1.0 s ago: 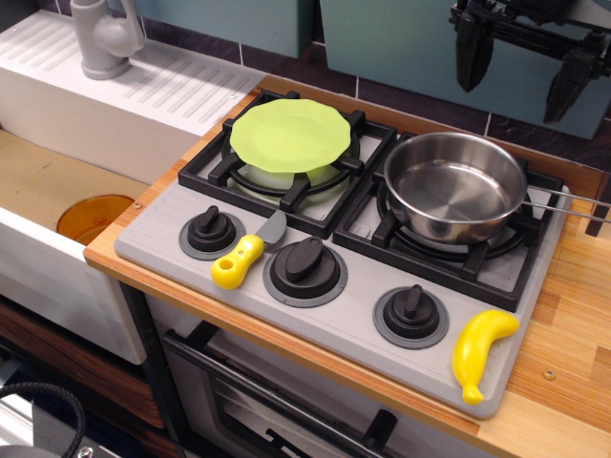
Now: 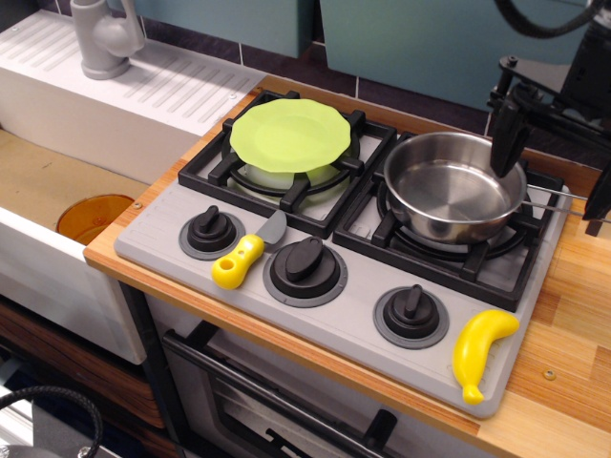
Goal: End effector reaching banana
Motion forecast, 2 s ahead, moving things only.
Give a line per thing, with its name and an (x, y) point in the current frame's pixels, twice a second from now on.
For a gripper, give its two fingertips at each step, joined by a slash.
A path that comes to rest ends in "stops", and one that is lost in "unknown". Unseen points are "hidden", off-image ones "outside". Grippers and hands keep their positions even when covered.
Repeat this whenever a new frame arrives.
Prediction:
black robot gripper: (500, 177)/(588, 219) (468, 215)/(555, 257) (449, 267)/(536, 311) (442, 311)/(528, 355) (447, 344)/(532, 388)

